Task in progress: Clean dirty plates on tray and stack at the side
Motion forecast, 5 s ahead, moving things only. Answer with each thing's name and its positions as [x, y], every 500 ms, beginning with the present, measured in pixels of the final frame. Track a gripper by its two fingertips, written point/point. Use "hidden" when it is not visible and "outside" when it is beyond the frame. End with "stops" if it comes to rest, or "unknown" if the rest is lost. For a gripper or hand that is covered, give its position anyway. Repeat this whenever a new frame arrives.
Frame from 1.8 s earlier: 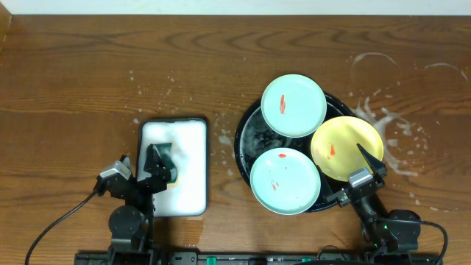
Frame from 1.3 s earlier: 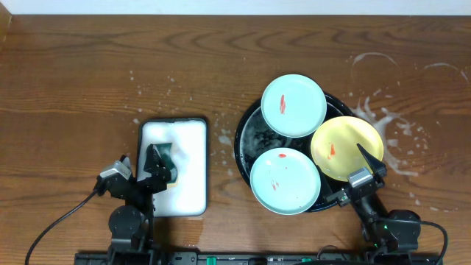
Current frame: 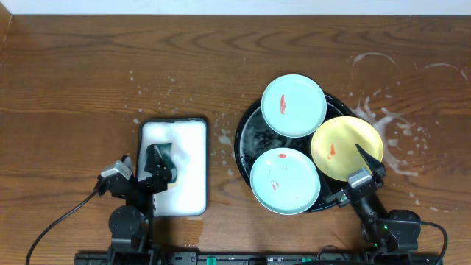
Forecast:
mint green plate: [294, 105] [294, 105] [294, 105] [294, 105] [294, 105] [294, 105] [294, 105] [294, 105] [293, 106] [291, 107] [286, 116]
green and yellow sponge: [163, 165] [163, 165] [163, 165] [163, 165] [169, 163] [175, 162] [182, 160] [183, 164] [184, 146] [197, 128] [227, 112]
rectangular tray of soap foam: [171, 167] [171, 167] [171, 167] [171, 167] [178, 166] [183, 165] stops
robot's left gripper: [127, 158]/[154, 149] [134, 150]/[163, 146] [129, 131]/[162, 120] [147, 154]/[171, 146] [160, 160]/[163, 160] [160, 145]/[181, 139] [164, 153]/[184, 147] [180, 159]/[182, 158] [178, 136]/[181, 136] [185, 120]/[187, 120] [228, 102]/[231, 102]
robot's right gripper: [317, 166]/[354, 146] [318, 164]/[357, 142] [332, 113]/[373, 92] [315, 99]/[348, 89] [313, 101]/[345, 94] [313, 100]/[345, 94] [313, 100]/[345, 94] [315, 96]/[342, 91] [318, 88]/[341, 88] [321, 104]/[328, 104] [317, 119]/[317, 119]

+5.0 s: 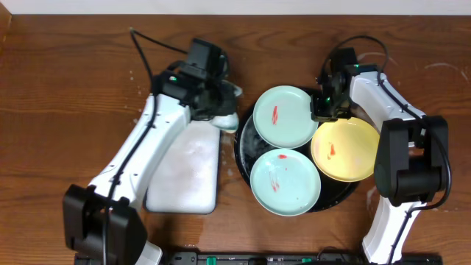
yellow plate: [347, 149] [348, 153] [348, 154] [348, 156] [347, 157] [347, 156] [348, 156] [349, 155] stops
green and yellow sponge: [227, 112] [272, 123] [274, 122] [287, 122] [285, 120] [269, 118] [249, 114] [229, 110] [252, 110] [267, 113] [276, 111]
robot's left gripper: [228, 102]/[231, 102] [279, 112]/[282, 112] [268, 119]/[270, 119] [273, 109]/[275, 108] [289, 124]/[291, 124] [260, 110]/[262, 111] [238, 109]/[240, 109] [213, 106]/[215, 106] [270, 109]/[272, 110] [275, 117]/[278, 117] [263, 102]/[265, 102]
robot's right gripper: [317, 119]/[317, 119] [319, 122]/[319, 122] [320, 123]/[320, 123] [319, 125]/[319, 125] [319, 125]/[319, 125] [319, 125]/[319, 125] [319, 126]/[319, 126] [326, 110]/[326, 110] [321, 121]/[321, 121] stops

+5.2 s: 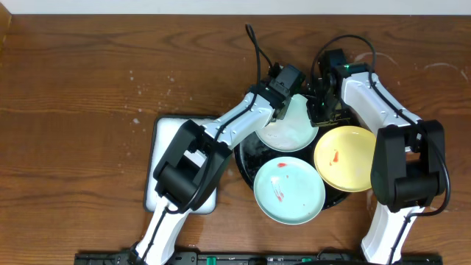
mint green plate: [286, 122] [286, 126] [286, 126] [287, 126] [286, 126] [289, 119] [299, 103] [308, 101] [304, 104] stops
green and yellow sponge: [278, 109] [248, 101] [199, 128] [180, 146] [184, 148] [187, 143] stops
robot's left gripper: [263, 98]/[265, 99] [242, 84]/[245, 84] [194, 115]/[197, 115] [173, 144]/[176, 143] [176, 144]/[181, 143] [161, 129]/[189, 124] [160, 134]/[188, 129] [156, 134]/[188, 129] stops
robot's right gripper: [320, 123]/[320, 123] [321, 125]/[321, 125] [321, 125]/[321, 125] [320, 107]/[322, 107] [313, 124]/[325, 123] [319, 116]/[319, 116] [331, 93]/[331, 93] [324, 89]/[324, 89] [322, 88]/[322, 88] [320, 89]/[320, 89] [316, 86]/[316, 86]

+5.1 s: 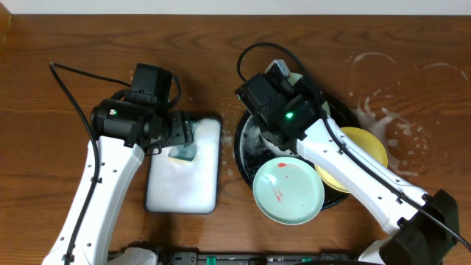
mint green plate: [302, 105] [305, 104] [309, 103] [310, 104] [307, 107] [303, 110] [355, 122] [421, 136] [418, 139] stops
yellow plate: [350, 160] [350, 160] [350, 160] [350, 160] [350, 160] [350, 160] [350, 160] [350, 160] [350, 160] [350, 160] [328, 113]
robot's right gripper: [316, 86]/[316, 86] [319, 85]/[319, 85] [325, 80]/[325, 80] [324, 79]/[324, 79] [326, 87]/[326, 87] [332, 95]/[332, 95] [392, 97]/[392, 97] [452, 160]/[453, 160] [411, 125]/[422, 137] [383, 169]/[391, 173] [357, 123]/[357, 123]

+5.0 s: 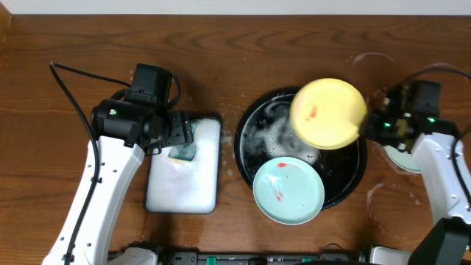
yellow plate: [328, 113] [287, 125] stops
green and yellow sponge: [184, 144] [184, 144] [184, 144] [184, 144] [184, 144] [183, 145] [182, 145] [192, 136] [232, 116] [285, 125] [273, 122]
robot's left gripper: [155, 134]/[188, 129] [155, 134]/[188, 129] [156, 131]/[188, 126] [157, 135]/[189, 130] [168, 141]/[193, 137] [183, 139]/[187, 138] [179, 150]/[181, 149] [184, 146]/[186, 145] [240, 106]/[242, 106] [287, 127]/[289, 127] [264, 124]/[265, 124]
robot's right gripper: [357, 123]/[357, 123] [321, 128]/[326, 130] [322, 114]/[331, 113] [318, 128]/[321, 127] [320, 127]/[320, 127] [321, 129]/[321, 129] [322, 129]/[322, 129] [322, 129]/[322, 129] [322, 129]/[322, 129] [322, 129]/[322, 129] [319, 132]/[319, 132]

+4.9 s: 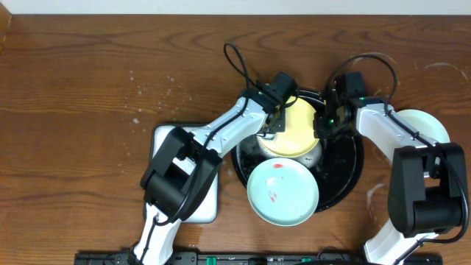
mint green plate: [283, 191] [277, 190] [278, 191] [277, 191] [277, 191] [277, 191] [280, 193] [283, 198] [286, 202] stops
yellow plate: [288, 126] [289, 126] [290, 126] [289, 126] [288, 127] [288, 127] [288, 127] [294, 129] [299, 130] [302, 126] [302, 124]
green and yellow sponge: [271, 123] [284, 120] [293, 128] [288, 125] [286, 122] [290, 116] [265, 113] [223, 124] [186, 136] [177, 153] [176, 172]
robot's left gripper: [264, 124]/[266, 124] [282, 123]/[284, 122] [285, 138]/[287, 137] [263, 117]/[265, 117] [292, 130]/[294, 130] [283, 111]/[285, 111] [263, 120]/[265, 120] [259, 130]/[261, 130] [180, 129]/[183, 128] [171, 150]/[176, 150] [160, 150]/[187, 146]
robot's right gripper: [320, 131]/[320, 131] [320, 133]/[320, 133] [320, 133]/[320, 133] [319, 133]/[319, 133] [319, 134]/[319, 134] [319, 134]/[319, 134] [318, 134]/[318, 134] [317, 136]/[317, 136] [337, 124]/[337, 124] [338, 114]/[338, 114] [327, 112]/[327, 112]

